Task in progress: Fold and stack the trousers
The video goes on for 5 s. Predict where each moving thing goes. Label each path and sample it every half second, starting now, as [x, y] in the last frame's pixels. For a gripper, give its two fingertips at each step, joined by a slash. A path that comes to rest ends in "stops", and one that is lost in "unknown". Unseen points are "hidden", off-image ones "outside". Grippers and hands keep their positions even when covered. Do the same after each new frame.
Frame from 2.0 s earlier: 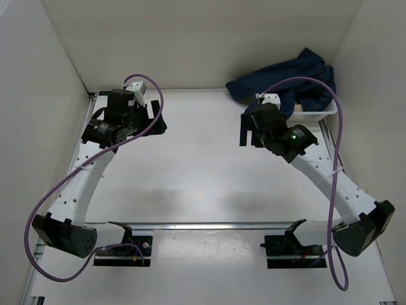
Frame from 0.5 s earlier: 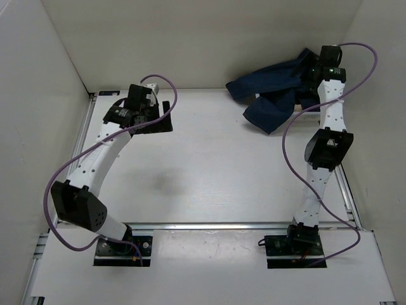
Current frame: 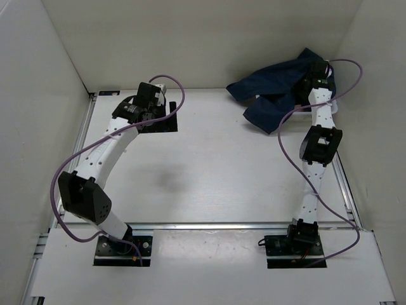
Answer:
dark blue jeans: [287, 87] [287, 80] [240, 85] [196, 171] [189, 173] [193, 153] [217, 119] [235, 153] [228, 153] stops
robot's left gripper: [156, 130]/[176, 129] [157, 126]/[178, 123] [110, 110]/[132, 99] [135, 133]/[143, 129] [157, 187]/[173, 181] [169, 140]/[169, 140] [119, 80]/[119, 80] [117, 146]/[122, 141] [137, 179]/[152, 165] [145, 195]/[159, 181] [152, 179]/[152, 179]
robot's right gripper: [293, 89]/[295, 91] [297, 52]/[297, 52] [254, 46]/[255, 46] [237, 133]/[258, 136] [220, 208]/[239, 203] [236, 138]/[236, 138] [287, 90]/[287, 90] [304, 149]/[319, 156] [264, 192]/[279, 205] [260, 192]/[271, 208] [271, 188]/[273, 191]

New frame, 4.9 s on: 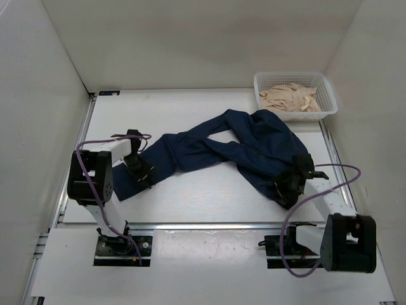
dark blue jeans: [228, 153] [225, 143] [230, 125] [228, 152] [225, 170] [225, 170] [225, 170] [223, 164] [219, 152] [217, 161] [217, 163]
robot's left gripper: [151, 186]/[154, 184] [142, 169]/[142, 169] [99, 106]/[99, 106] [95, 166]/[99, 158] [135, 126]/[144, 120] [156, 143]/[174, 139] [169, 151]/[185, 151] [170, 148]/[170, 148] [122, 106]/[122, 106] [116, 132]/[119, 131] [113, 147]/[129, 138]
robot's right gripper: [268, 187]/[275, 198] [278, 178]/[278, 178] [300, 99]/[300, 99] [305, 165]/[315, 178] [298, 148]/[299, 149] [258, 138]/[274, 144] [234, 146]/[248, 146] [244, 145]/[244, 145] [250, 121]/[250, 121] [248, 152]/[267, 153] [289, 146]/[303, 156]

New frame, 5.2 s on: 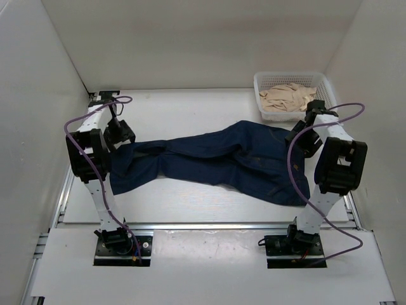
dark blue jeans: [217, 163] [216, 163] [214, 157] [211, 159] [211, 159] [214, 161] [218, 163] [216, 166] [216, 166] [215, 168] [207, 176]
robot's left gripper: [120, 154]/[133, 146] [125, 143]/[125, 143] [112, 109]/[112, 109] [111, 136]/[125, 128] [127, 160]/[140, 153] [147, 174]/[163, 169] [152, 177]/[152, 177] [135, 170]/[154, 164] [157, 141]/[163, 139] [156, 138]/[163, 136] [153, 127]/[164, 121]
robot's right gripper: [288, 147]/[302, 157] [295, 149]/[295, 149] [322, 137]/[322, 137] [289, 142]/[304, 152] [292, 151]/[292, 151] [310, 157]/[310, 157] [316, 158]/[316, 158] [306, 146]/[320, 159] [253, 172]/[257, 173] [236, 192]/[241, 192] [242, 197]/[256, 195]

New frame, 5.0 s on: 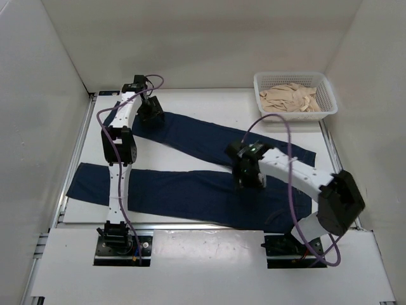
dark blue jeans: [206, 176] [206, 176] [205, 170] [204, 163] [205, 161] [209, 156] [213, 154] stops
robot's left gripper: [152, 127]/[164, 121] [147, 130]/[159, 124] [147, 137]/[159, 132] [142, 135]/[154, 128] [136, 172]/[140, 169] [143, 162]/[146, 160] [110, 152]/[123, 144] [96, 170]/[104, 162] [100, 164]/[100, 164] [94, 157]/[94, 157] [94, 156]/[94, 156]
robot's right gripper: [242, 191]/[257, 190] [280, 169]/[290, 174] [280, 157]/[288, 161] [280, 140]/[292, 147] [284, 178]/[285, 178] [280, 184]/[285, 187] [280, 183]/[285, 187] [276, 181]/[283, 185] [275, 178]/[283, 183] [265, 204]/[274, 217] [271, 200]/[276, 208]

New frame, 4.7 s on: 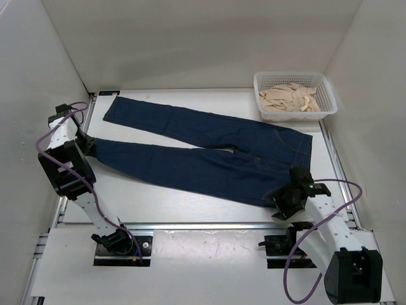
dark blue jeans: [213, 154] [213, 154] [209, 145] [213, 140] [219, 141] [219, 141] [219, 140] [219, 138] [214, 132] [216, 142] [217, 146]
robot's left gripper: [94, 156]/[94, 156] [94, 156]/[94, 156] [89, 151]/[89, 151] [94, 111]/[94, 111] [113, 107]/[113, 107] [114, 98]/[125, 85] [110, 110]/[123, 99] [119, 120]/[130, 111] [126, 116]/[126, 116] [107, 122]/[118, 111] [110, 139]/[123, 128]
robot's right gripper: [266, 203]/[273, 214] [275, 201]/[275, 201] [291, 184]/[291, 184] [295, 149]/[295, 149] [295, 137]/[295, 137] [298, 119]/[312, 132] [293, 165]/[305, 181] [288, 167]/[296, 182] [301, 152]/[301, 152] [303, 165]/[306, 170] [301, 167]/[309, 179]

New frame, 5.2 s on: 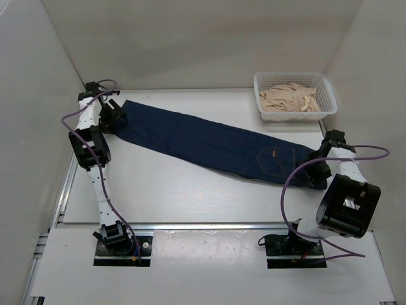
dark blue jeans: [217, 146] [220, 145] [215, 144] [211, 140] [210, 139] [210, 138] [212, 137] [212, 136] [214, 151] [215, 159] [216, 163]
robot's left gripper: [114, 133]/[126, 122] [124, 120]/[124, 120] [113, 138]/[113, 138] [109, 105]/[109, 105] [113, 116]/[113, 116] [102, 128]/[110, 117] [116, 115]/[116, 114] [112, 112]/[112, 111] [106, 146]/[110, 141] [96, 131]/[99, 127] [114, 146]/[124, 141]
robot's right gripper: [297, 171]/[304, 183] [304, 160]/[304, 160] [308, 172]/[309, 174] [288, 173]/[294, 184] [291, 174]/[291, 175] [291, 174]/[292, 175] [293, 170]/[294, 171] [302, 156]/[303, 157] [306, 176]/[311, 185] [311, 166]/[321, 183] [308, 165]/[320, 182]

